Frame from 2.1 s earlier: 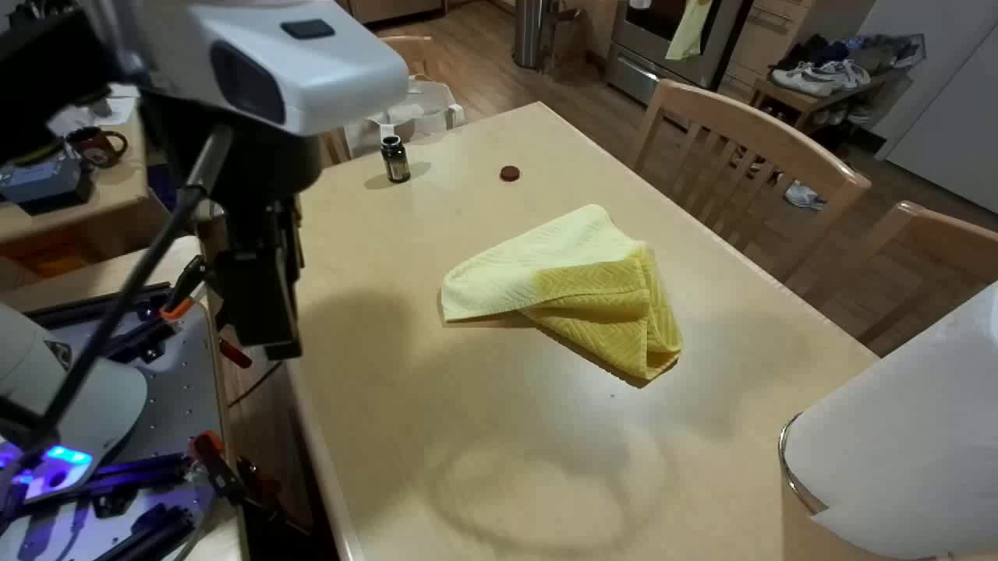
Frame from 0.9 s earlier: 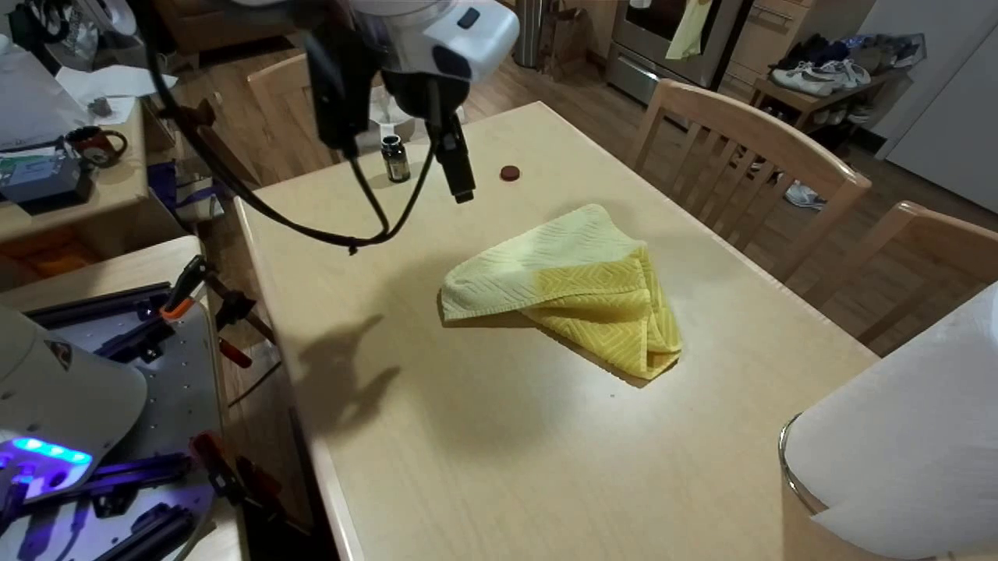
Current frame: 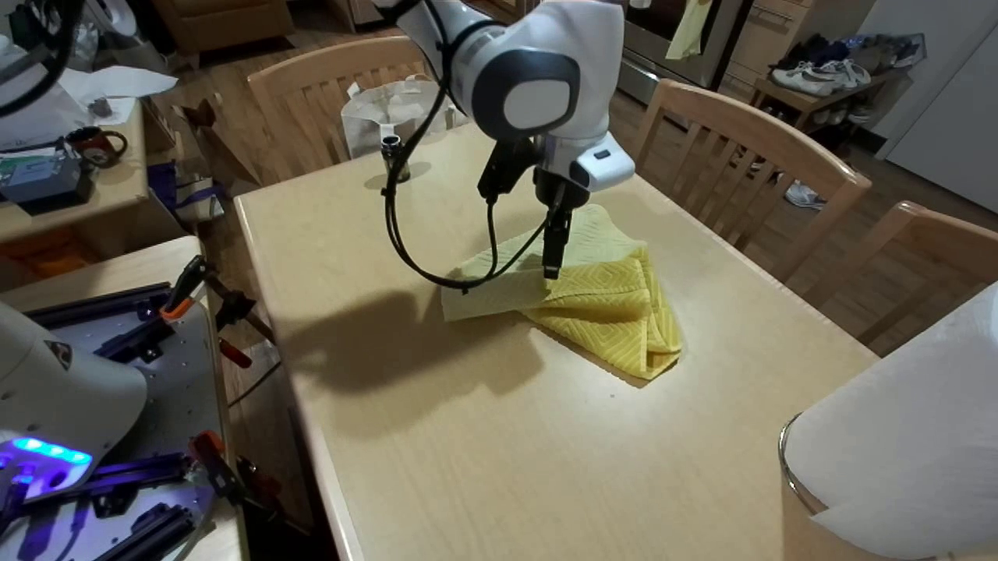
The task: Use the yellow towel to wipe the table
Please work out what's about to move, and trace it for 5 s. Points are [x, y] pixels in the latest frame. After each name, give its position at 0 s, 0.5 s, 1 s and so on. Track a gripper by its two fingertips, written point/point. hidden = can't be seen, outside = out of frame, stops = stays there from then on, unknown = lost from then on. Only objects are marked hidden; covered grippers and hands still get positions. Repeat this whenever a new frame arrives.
yellow towel: [574, 290] [577, 293] [571, 313] [566, 393] [538, 461] [514, 414] [502, 348] [511, 254] [510, 201] [508, 241] [513, 310]
gripper: [550, 276]/[557, 242] [555, 294]/[566, 260] [546, 321]/[555, 304] [538, 374]/[541, 371] [504, 420]/[506, 419] [466, 384]/[467, 383] [482, 344]/[483, 343] [521, 239]/[521, 238] [503, 200]/[503, 199] [507, 254]/[507, 253] [503, 335]/[504, 334]

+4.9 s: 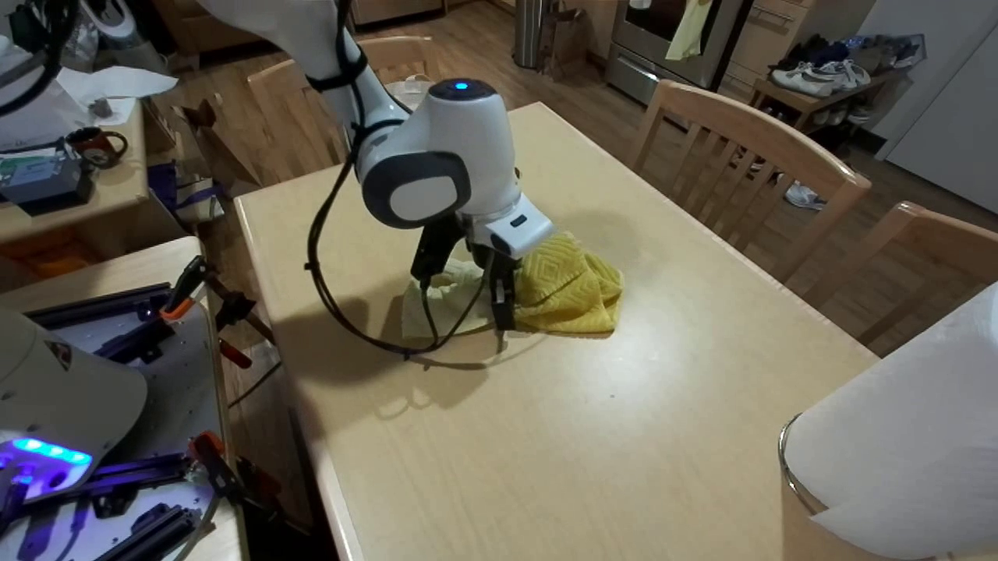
yellow towel: [516, 290] [503, 364] [511, 377] [510, 259] [483, 206] [476, 237] [482, 292] [491, 350] [488, 455] [500, 420] [496, 262]
gripper: [511, 314]/[511, 313] [484, 386]/[484, 384] [485, 376]/[486, 375] [505, 252]/[505, 251] [480, 199]/[480, 198] [477, 251]/[477, 250] [477, 299]/[477, 298] [470, 370]/[471, 368] [454, 462]/[455, 461] [475, 408]/[476, 407] [496, 256]/[496, 255]

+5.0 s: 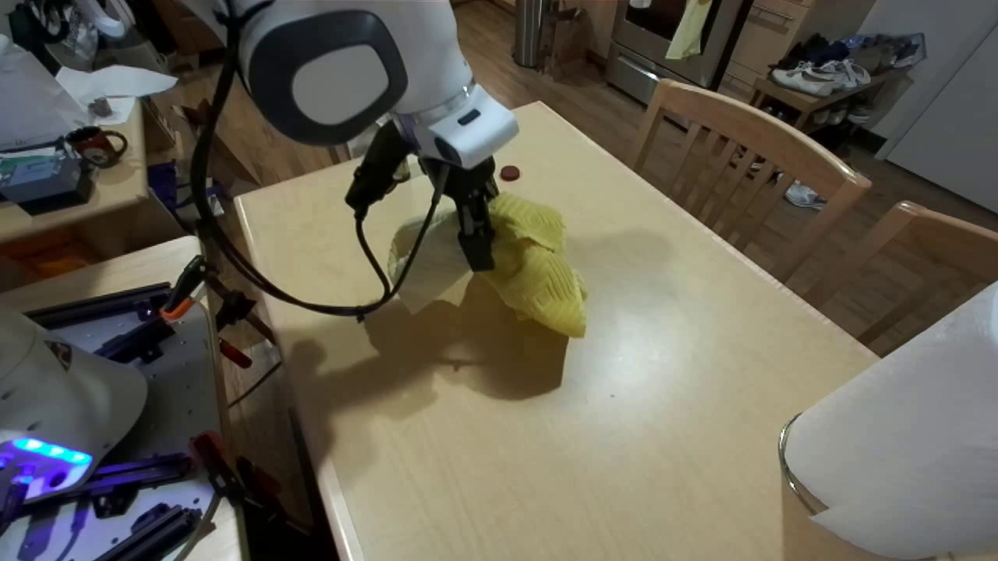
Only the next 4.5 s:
yellow towel: [496, 262] [430, 192] [406, 229] [402, 289] [412, 338] [420, 398] [436, 439] [460, 420] [466, 404] [466, 404]
gripper: [496, 256]/[496, 255] [438, 182]/[438, 181] [416, 238]/[416, 237] [383, 312]/[383, 310] [382, 346]/[383, 344] [383, 422]/[384, 421] [372, 451]/[382, 445] [419, 356]/[453, 330] [451, 263]/[482, 216] [443, 232]/[453, 184]

